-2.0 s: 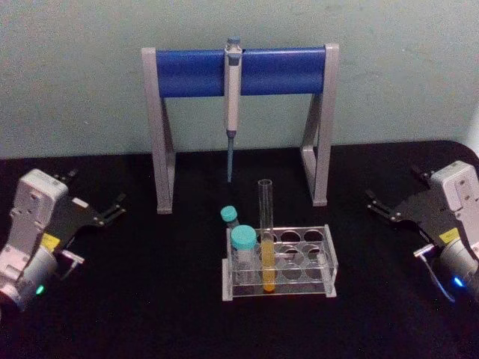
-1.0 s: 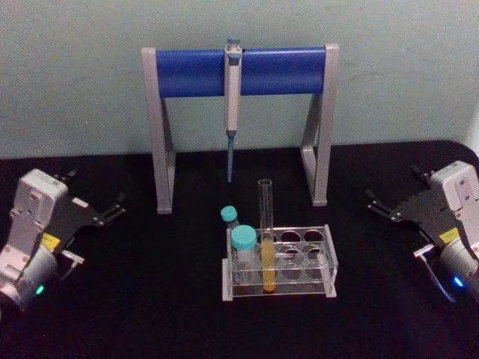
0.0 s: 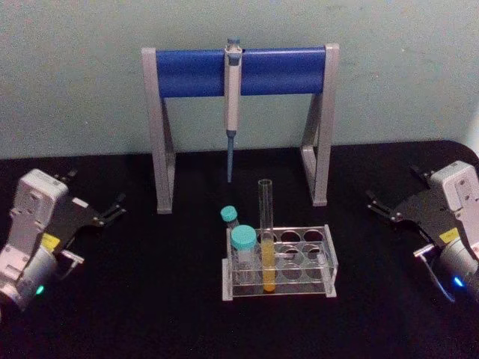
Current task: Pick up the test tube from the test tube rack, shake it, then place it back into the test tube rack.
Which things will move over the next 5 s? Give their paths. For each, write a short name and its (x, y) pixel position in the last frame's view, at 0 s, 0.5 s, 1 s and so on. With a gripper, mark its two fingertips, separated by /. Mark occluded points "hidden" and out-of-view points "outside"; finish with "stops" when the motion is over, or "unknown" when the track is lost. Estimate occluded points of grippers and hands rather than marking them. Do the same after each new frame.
robot's right gripper: (372, 192)/(414, 168) (372, 193)/(414, 170) (354, 217)/(396, 191) (312, 235)/(350, 210) (274, 234)/(308, 205) (255, 226)/(287, 197) (246, 221)/(277, 193) (245, 223)/(276, 195) (247, 221)/(274, 195) (253, 214)/(268, 200) (258, 211)/(265, 204)

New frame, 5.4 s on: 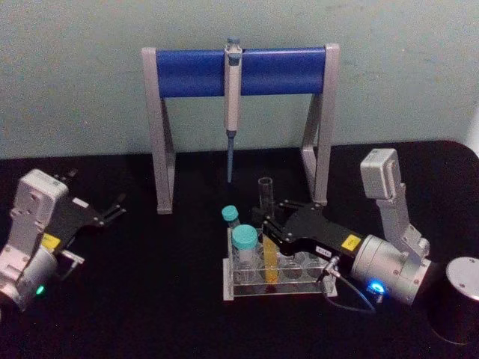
glass test tube with orange liquid: (268, 230) (273, 213) (278, 195) (284, 173) (294, 156) (307, 167) (296, 175) (292, 174) (303, 174) (309, 171) (288, 164)
robot's right gripper: (258, 208)/(265, 201) (263, 207)/(271, 199) (267, 189)/(275, 181) (279, 145)/(287, 137) (283, 134)/(292, 127) (308, 141)/(317, 134) (287, 162)/(295, 154) (284, 137)/(292, 131) (298, 135)/(307, 128) (300, 157)/(309, 149) (278, 147)/(286, 139)

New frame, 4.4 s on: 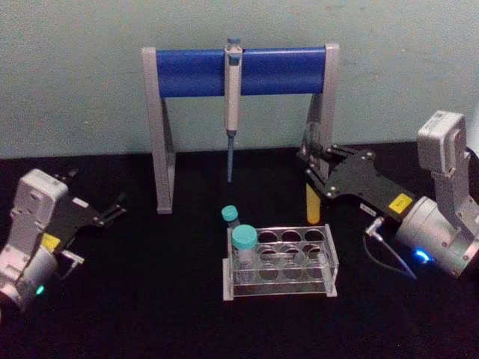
glass test tube with orange liquid: (313, 173) (293, 165) (293, 159) (308, 154) (310, 173) (291, 176) (287, 158) (291, 154) (292, 153) (293, 154) (294, 158)
robot's right gripper: (303, 153)/(312, 144) (280, 155)/(289, 147) (288, 128)/(298, 121) (299, 127)/(309, 120) (308, 154)/(318, 146) (278, 161)/(287, 153) (281, 133)/(290, 126) (286, 131)/(296, 124) (288, 131)/(297, 124) (288, 130)/(297, 124) (288, 135)/(297, 128)

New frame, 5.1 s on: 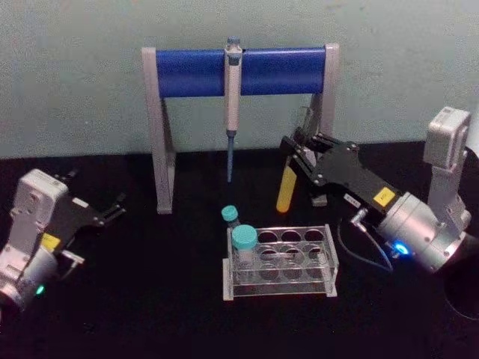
glass test tube with orange liquid: (294, 159) (288, 188) (285, 207) (283, 213) (279, 217) (276, 224) (273, 232) (272, 236) (270, 236) (264, 236) (265, 236)
robot's right gripper: (288, 138)/(297, 131) (281, 169)/(289, 160) (278, 190)/(285, 181) (275, 193)/(283, 185) (272, 198)/(279, 190) (268, 205)/(276, 197) (265, 212)/(272, 205) (263, 216)/(271, 209) (263, 216)/(271, 208) (256, 222)/(276, 202) (251, 228)/(282, 197)

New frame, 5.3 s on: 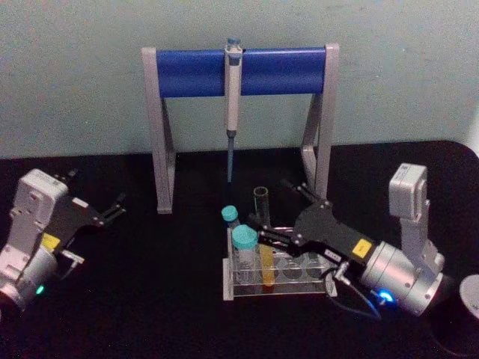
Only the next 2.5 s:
robot's right gripper: (253, 215)/(284, 181) (293, 157)/(333, 123) (346, 157)/(393, 136) (349, 201)/(393, 185) (346, 220)/(388, 205) (346, 219)/(388, 204)

